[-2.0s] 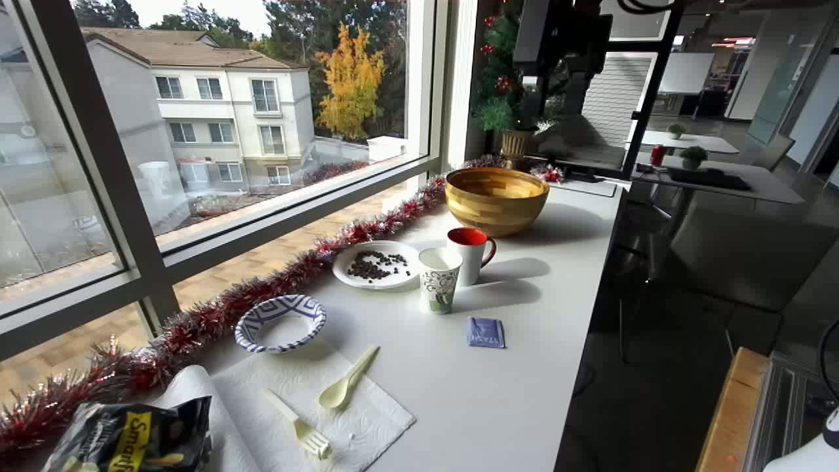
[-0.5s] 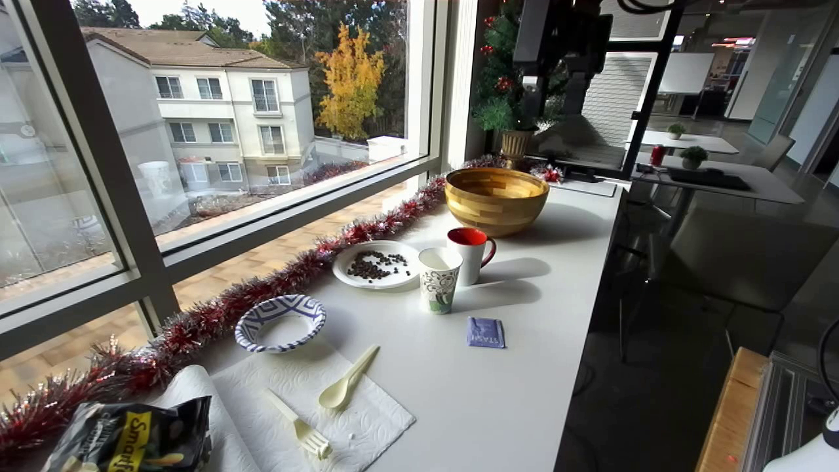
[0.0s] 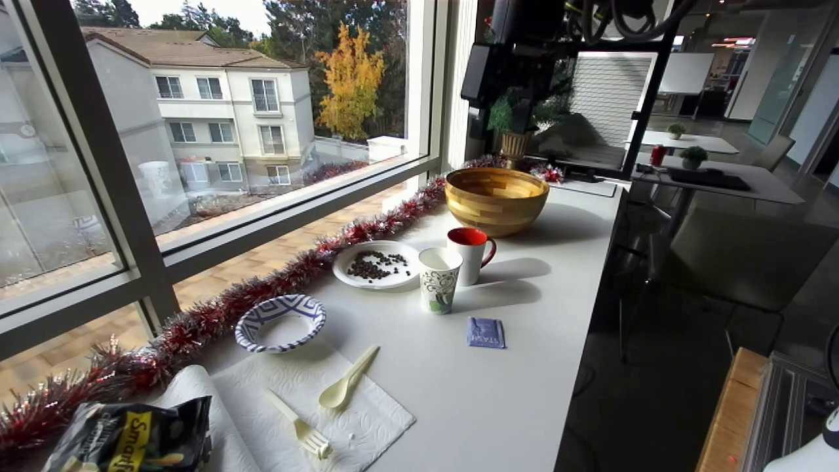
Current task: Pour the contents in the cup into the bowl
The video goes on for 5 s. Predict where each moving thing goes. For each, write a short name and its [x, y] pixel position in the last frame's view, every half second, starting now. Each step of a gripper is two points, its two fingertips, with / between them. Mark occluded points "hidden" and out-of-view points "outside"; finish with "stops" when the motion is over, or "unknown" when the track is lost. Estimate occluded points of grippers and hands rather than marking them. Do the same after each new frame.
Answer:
patterned paper cup: [439, 279] [439, 279] [439, 279] [439, 279] [439, 279] [439, 279] [437, 276] [434, 273] [411, 263] [386, 253] [356, 244]
gripper: [518, 132]/[479, 138] [482, 182]/[444, 192] [463, 218]/[423, 228] [453, 250]/[413, 260] [450, 251]/[410, 261] [434, 262]/[400, 271] [427, 274]/[414, 278] [419, 269]/[417, 270] [389, 252]/[387, 253] [366, 235]/[364, 235] [341, 228]/[339, 228]

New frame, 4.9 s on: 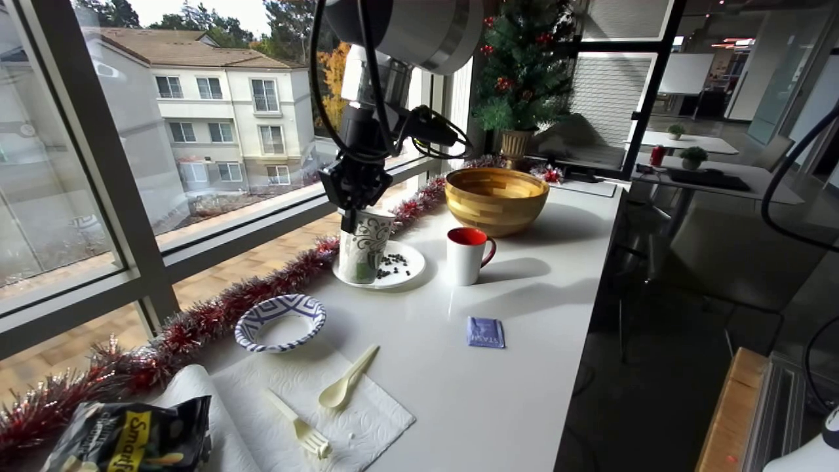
patterned paper cup: [364, 244] [301, 248] [260, 252] [238, 251] [226, 250] [236, 268] [250, 290] [251, 277] [238, 265] [225, 267] [221, 264]
white popcorn: hidden hidden hidden hidden hidden hidden hidden hidden [289, 302] [285, 328] [278, 332]
gripper: [349, 231]/[347, 231] [286, 223]/[285, 222] [254, 234]/[253, 232] [240, 218]/[238, 216] [232, 226]/[231, 223] [241, 239]/[240, 237] [260, 274]/[259, 272] [263, 254]/[263, 251] [252, 247]/[252, 244] [241, 248]/[241, 245] [238, 246]/[238, 243]

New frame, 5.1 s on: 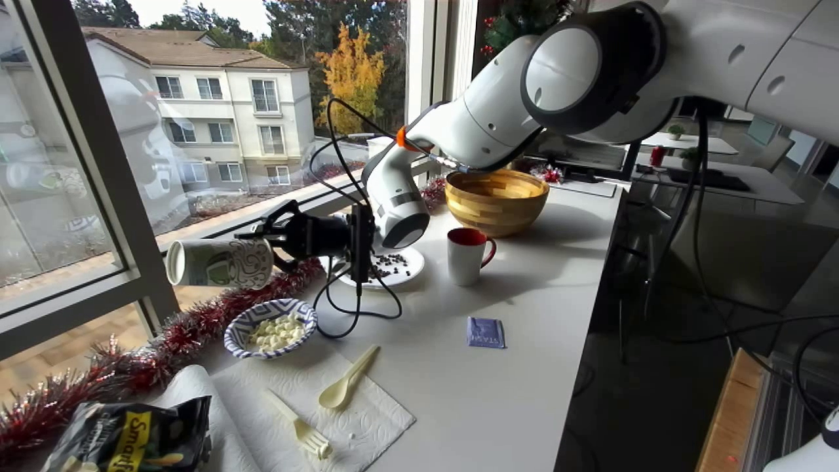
patterned paper cup: [220, 264] [219, 262] [218, 263] [223, 262] [233, 266] [207, 282] [221, 286] [239, 286] [268, 272] [271, 257] [281, 252]
gripper: [238, 246]/[238, 243] [237, 246]/[237, 243] [235, 244]/[235, 242] [242, 244]/[242, 241] [243, 243]/[242, 240] [209, 253]/[206, 251] [220, 252]/[218, 250] [229, 265]/[226, 264] [254, 252]/[252, 251] [259, 236]/[257, 235] [269, 233]/[267, 232]

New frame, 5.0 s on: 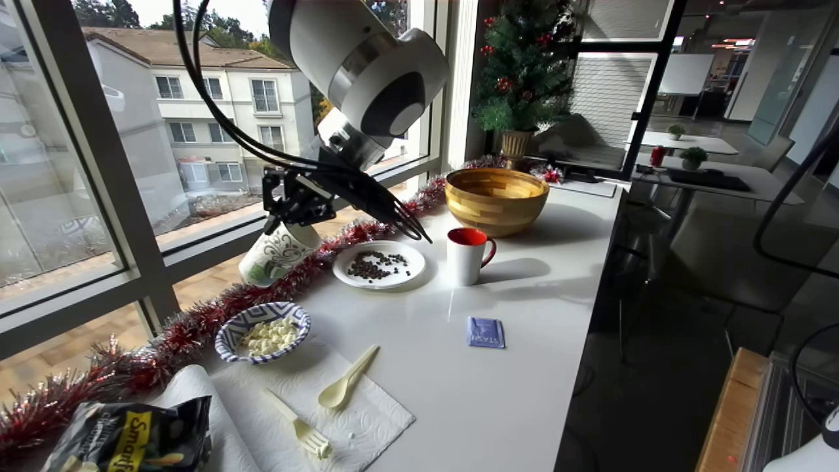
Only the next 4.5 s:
patterned paper cup: [281, 252] [338, 276] [353, 276] [356, 270] [360, 264] [350, 268] [337, 273] [328, 272] [320, 277] [320, 277]
gripper: [269, 233]/[267, 232] [319, 263]/[317, 262] [346, 264]/[344, 264] [367, 261]/[365, 261] [344, 258]/[342, 259] [329, 262]/[327, 263] [316, 270]/[315, 271] [311, 268]/[307, 269] [321, 256]/[293, 267] [346, 223]/[296, 241]

